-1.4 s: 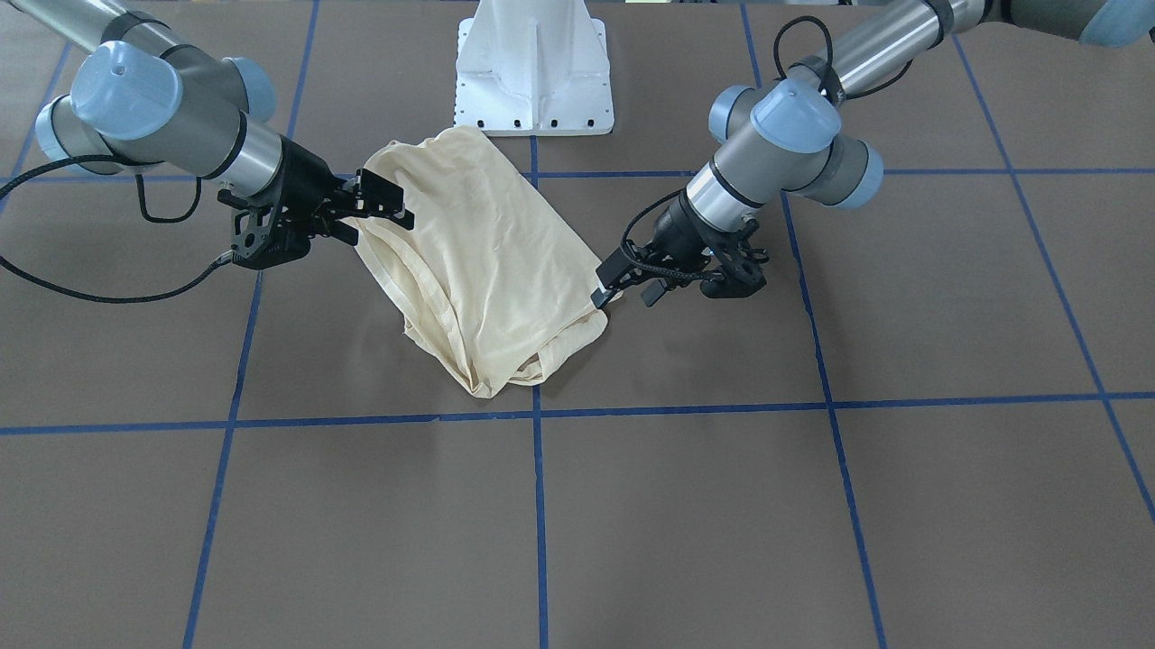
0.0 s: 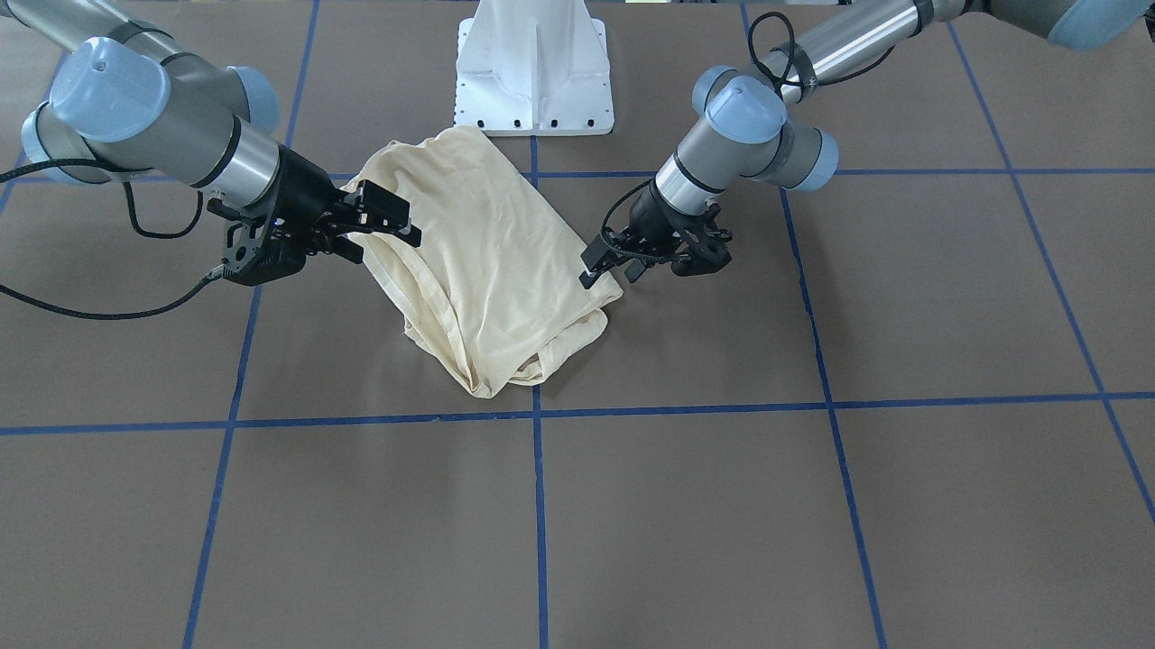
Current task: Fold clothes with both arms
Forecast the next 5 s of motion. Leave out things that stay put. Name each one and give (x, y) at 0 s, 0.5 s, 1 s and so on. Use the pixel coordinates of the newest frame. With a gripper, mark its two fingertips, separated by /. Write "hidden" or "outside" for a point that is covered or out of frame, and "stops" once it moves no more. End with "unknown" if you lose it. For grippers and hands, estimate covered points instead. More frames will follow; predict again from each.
cream garment: (480, 258) (480, 258) (480, 258) (480, 258) (487, 262) (503, 273) (526, 303) (550, 338) (569, 371) (579, 389) (579, 389)
robot's left gripper: (626, 282)/(584, 287) (621, 285)/(581, 290) (616, 287)/(579, 292) (607, 290)/(580, 293) (596, 294)/(595, 294) (616, 309)/(616, 310) (651, 349)/(650, 349) (655, 429)/(654, 429) (663, 487)/(662, 487) (704, 508)/(685, 520) (770, 479)/(724, 502)
robot's right gripper: (419, 242)/(366, 258) (417, 243)/(364, 259) (415, 244)/(361, 260) (412, 246)/(359, 261) (411, 246)/(358, 262) (410, 247)/(357, 262) (406, 251)/(353, 265) (398, 257)/(345, 269) (390, 262)/(337, 274) (390, 271)/(336, 283) (425, 281)/(369, 295)

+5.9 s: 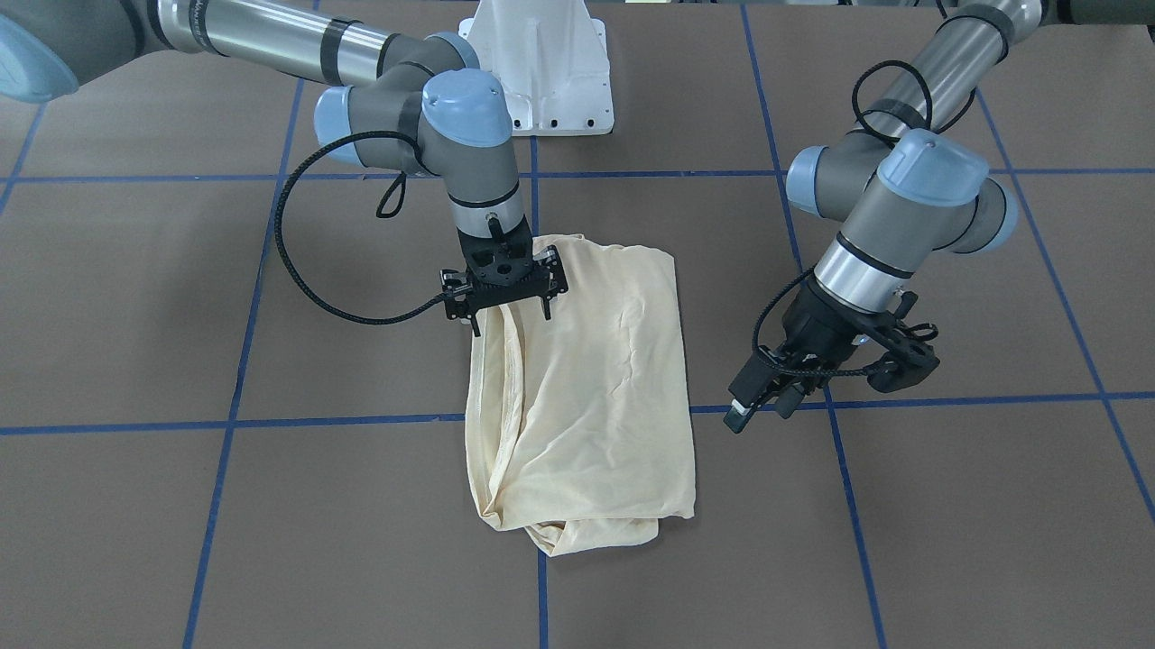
robot's left gripper: (778, 417)/(732, 430) (776, 416)/(730, 427) (776, 416)/(730, 428) (775, 416)/(729, 428) (778, 417)/(732, 429) (779, 419)/(733, 431) (780, 419)/(734, 433) (779, 420)/(734, 433) (778, 419)/(733, 433) (778, 419)/(733, 433) (762, 401)/(716, 411)
robot's right gripper: (544, 318)/(481, 333) (538, 337)/(480, 350) (521, 346)/(488, 354) (511, 350)/(492, 355) (512, 351)/(493, 356) (513, 353)/(500, 356) (508, 355)/(506, 356) (498, 354)/(497, 354) (462, 349)/(461, 350) (481, 349)/(433, 358) (500, 334)/(434, 346)

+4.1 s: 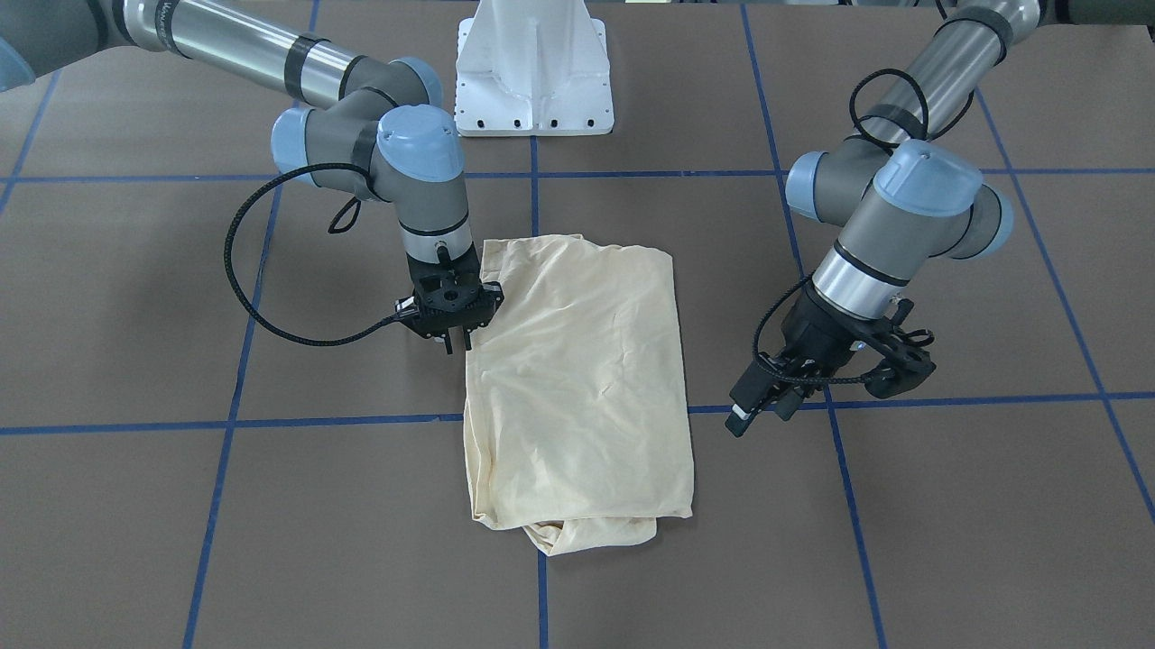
robot's left gripper: (778, 419)/(733, 433) (778, 419)/(733, 433) (747, 379)/(703, 386) (708, 314)/(674, 315) (686, 273)/(656, 275) (680, 271)/(649, 276) (669, 268)/(639, 274) (659, 268)/(638, 272) (651, 270)/(643, 272) stops
robot's right gripper: (464, 348)/(455, 350) (486, 350)/(426, 361) (503, 320)/(438, 331) (508, 272)/(444, 278) (507, 250)/(444, 257) (508, 247)/(445, 254) (508, 247)/(445, 254) (508, 247)/(446, 253) (511, 244)/(448, 250) (526, 231)/(466, 234) (545, 251)/(488, 248)

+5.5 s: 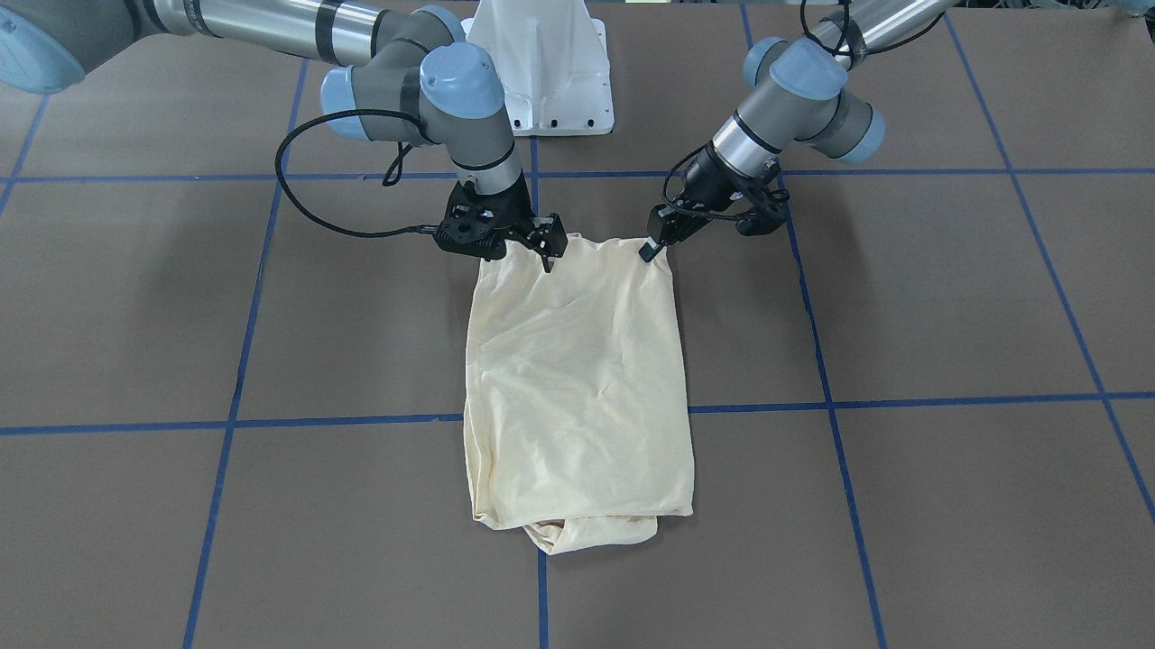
robot's right gripper: (549, 269)/(494, 259) (541, 270)/(487, 257) (537, 262)/(482, 248) (536, 259)/(482, 245) (535, 260)/(485, 246) (531, 260)/(494, 251) (527, 259)/(509, 254) (534, 259)/(505, 252) (541, 260)/(502, 250) (539, 262)/(505, 253) (527, 259)/(520, 257)

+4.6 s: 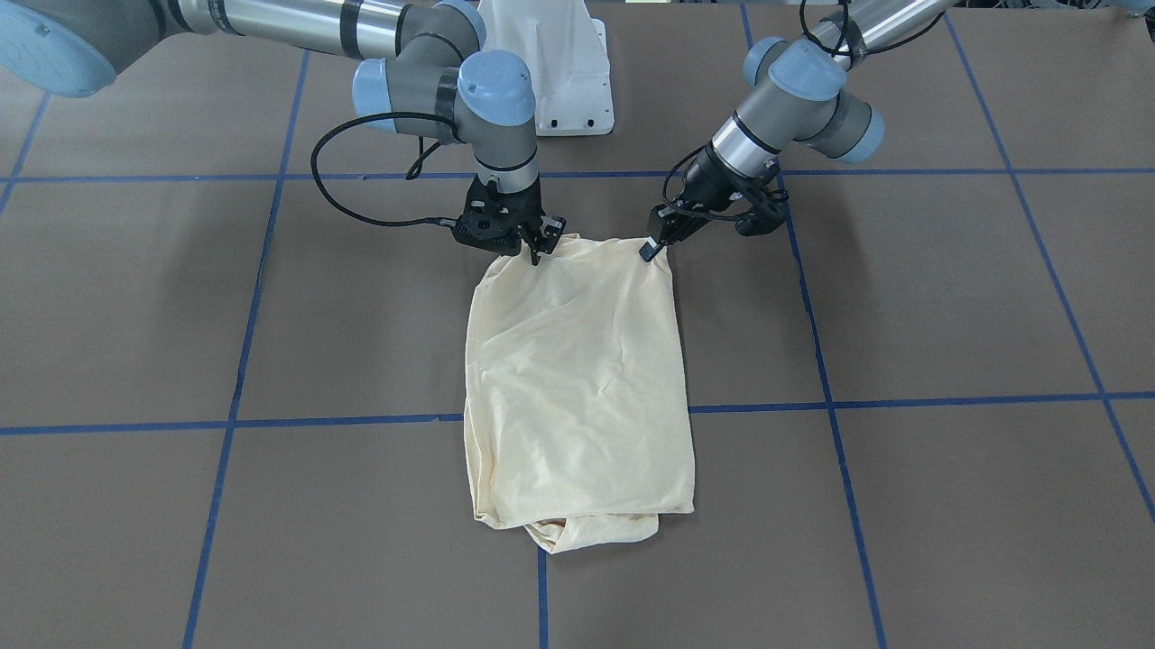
cream garment: (577, 388) (576, 385) (575, 383) (571, 364) (564, 327) (561, 306) (561, 296) (561, 286) (566, 288) (575, 300) (583, 312)
robot's left gripper: (645, 261)/(643, 261) (644, 260)/(643, 260) (643, 259)/(641, 260) (637, 254)/(636, 255) (606, 211)/(604, 211) (579, 149)/(577, 149) (583, 145)/(581, 145) (592, 149)/(590, 149) (607, 170)/(605, 170) (634, 195)/(632, 195) (650, 222)/(648, 223)
robot's right gripper: (539, 262)/(506, 253) (526, 259)/(521, 257) (524, 255)/(520, 254) (503, 239)/(499, 238) (487, 219)/(483, 218) (486, 183)/(482, 183) (475, 176)/(471, 176) (470, 192)/(466, 191) (480, 198)/(476, 198) (495, 226)/(490, 226) (518, 262)/(513, 262)

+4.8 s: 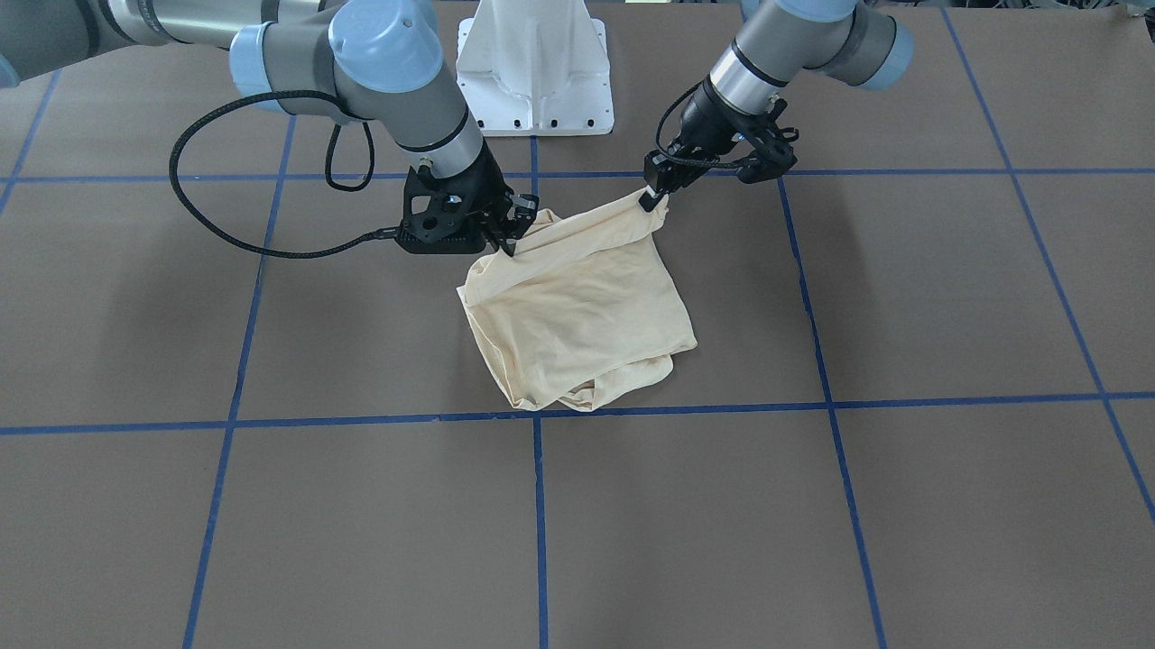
cream garment: (581, 308) (587, 318) (593, 329) (596, 334) (597, 335) stops
robot's left gripper: (646, 211)/(644, 212) (657, 254)/(655, 255) (674, 286)/(672, 287) (682, 304)/(680, 304) (678, 314)/(676, 315) (684, 318)/(680, 320) (715, 321)/(689, 336) (742, 316)/(700, 337) (800, 310)/(751, 323) (916, 334)/(855, 340) (1030, 359)/(955, 360)
robot's right gripper: (511, 252)/(506, 252) (531, 284)/(526, 284) (538, 317)/(533, 317) (537, 341)/(532, 341) (538, 347)/(533, 347) (565, 359)/(524, 355) (578, 359)/(511, 352) (585, 349)/(517, 342) (527, 359)/(455, 352) (350, 400)/(271, 398) (171, 424)/(82, 434)

